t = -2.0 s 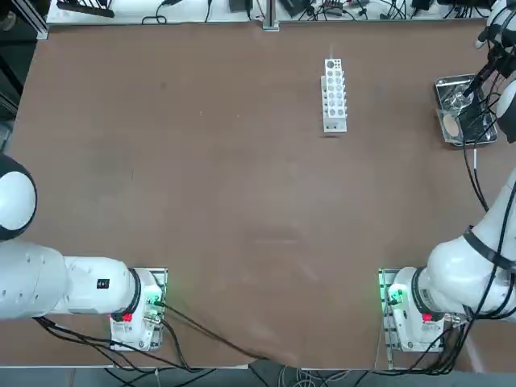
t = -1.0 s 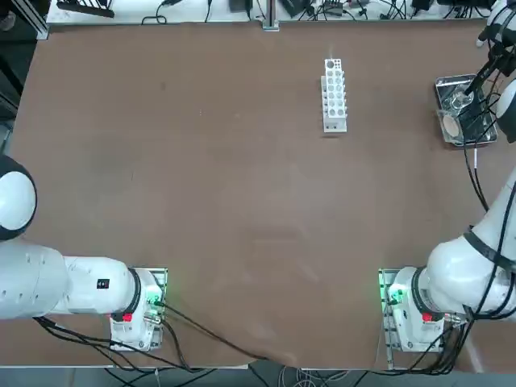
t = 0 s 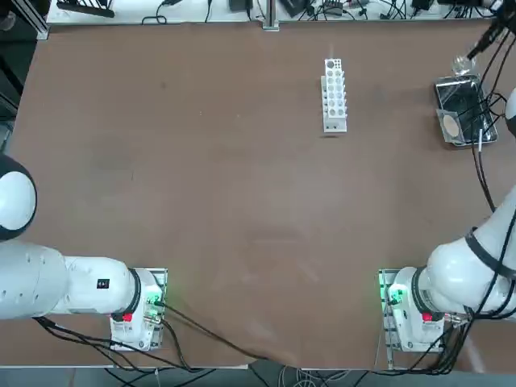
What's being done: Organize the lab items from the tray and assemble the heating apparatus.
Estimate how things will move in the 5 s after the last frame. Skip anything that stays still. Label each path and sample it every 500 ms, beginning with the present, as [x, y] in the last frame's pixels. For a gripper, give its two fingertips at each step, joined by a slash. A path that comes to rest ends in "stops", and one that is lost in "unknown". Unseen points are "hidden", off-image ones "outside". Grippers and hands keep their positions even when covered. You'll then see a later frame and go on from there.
glass alcohol lamp: [464, 63] [443, 53] [425, 64] [409, 85] [398, 104] [396, 113] stops
right gripper: [468, 56]/[471, 58] [446, 44]/[449, 47] [426, 56]/[429, 58] [406, 80]/[410, 82] [397, 99]/[401, 102] [395, 107]/[399, 110] [394, 111]/[398, 113] [394, 112]/[398, 114] [411, 97]/[415, 99] [435, 77]/[439, 78] [465, 81]/[469, 83]

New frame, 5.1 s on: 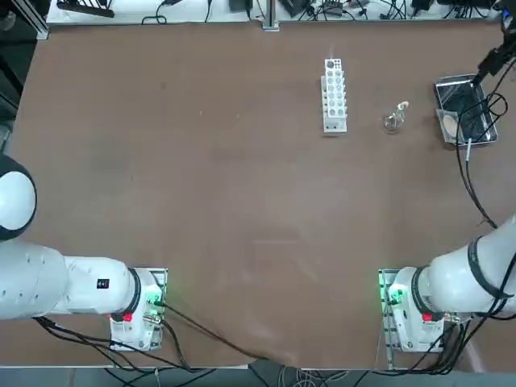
right gripper: [472, 82]/[476, 85] [480, 92]/[483, 94] [482, 93]/[485, 96] [483, 92]/[490, 94] [483, 89]/[495, 90] [482, 87]/[500, 87] [482, 85]/[504, 88] [484, 82]/[506, 93] [481, 88]/[501, 101] [479, 94]/[497, 108] [479, 98]/[495, 111]

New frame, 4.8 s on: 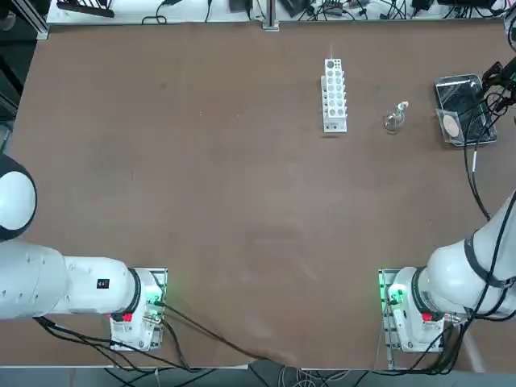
black wire tripod stand: [485, 114] [485, 114] [485, 114] [485, 114] [485, 114] [485, 114] [486, 114] [487, 114] [490, 112] [496, 100] [500, 80]
right gripper: [479, 96]/[496, 110] [480, 99]/[494, 111] [480, 100]/[493, 111] [481, 101]/[492, 110] [481, 101]/[491, 109] [481, 101]/[491, 109] [482, 100]/[490, 108] [482, 100]/[490, 106] [483, 98]/[490, 104] [488, 87]/[495, 92] [493, 66]/[501, 71]

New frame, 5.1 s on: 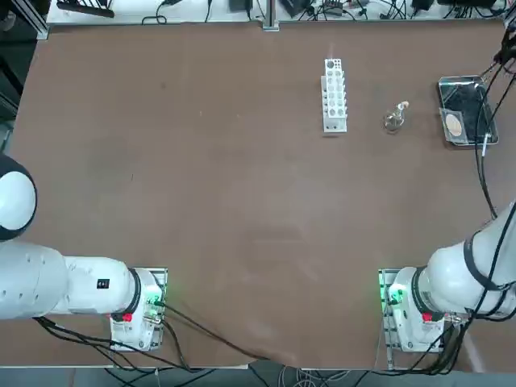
black wire tripod stand: [501, 74] [479, 51] [453, 47] [435, 55] [420, 76] [411, 92] [408, 102] [403, 109] [399, 112] stops
right gripper: [494, 60]/[502, 65] [470, 34]/[478, 39] [443, 27]/[450, 32] [427, 34]/[434, 39] [412, 55]/[419, 60] [403, 73]/[410, 78] [399, 84]/[406, 90] [394, 92]/[400, 97] [391, 95]/[399, 101] [390, 91]/[402, 102] [392, 79]/[409, 96]

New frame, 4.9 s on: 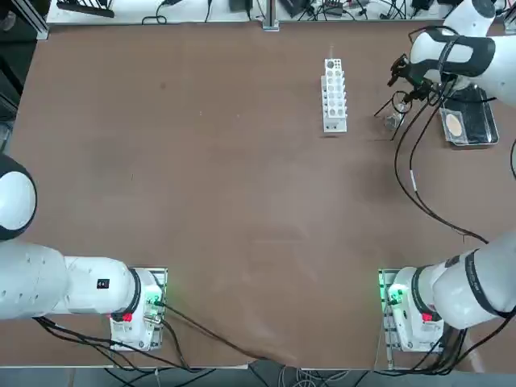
wire gauze with white centre: [453, 125] [453, 125] [453, 125] [453, 125] [453, 125] [453, 125] [453, 125] [453, 125] [454, 124] [454, 120] [456, 111]
right gripper: [389, 85]/[405, 102] [404, 63]/[422, 80] [438, 49]/[459, 65] [445, 71]/[468, 80] [439, 98]/[460, 106] [438, 114]/[456, 119] [437, 121]/[453, 124] [438, 123]/[450, 126] [442, 120]/[450, 122] [446, 115]/[451, 116] [450, 102]/[455, 103]

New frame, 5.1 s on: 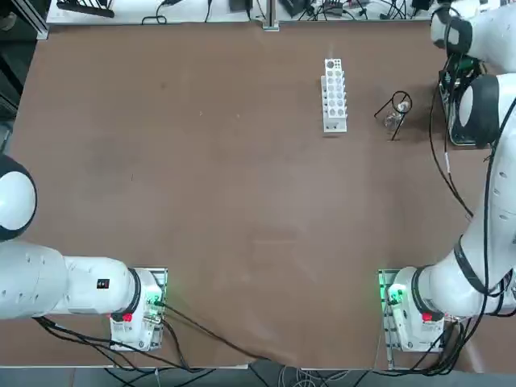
wire gauze with white centre: [456, 109] [460, 89] [452, 78] [446, 77] hidden hidden hidden hidden hidden hidden hidden
right gripper: [451, 98]/[456, 100] [458, 78]/[462, 79] [450, 69]/[454, 70] [430, 64]/[434, 65] [408, 62]/[412, 63] [395, 67]/[399, 68] [387, 75]/[391, 76] [387, 82]/[391, 83] [387, 86]/[391, 87] [387, 90]/[391, 91] [387, 94]/[391, 94]

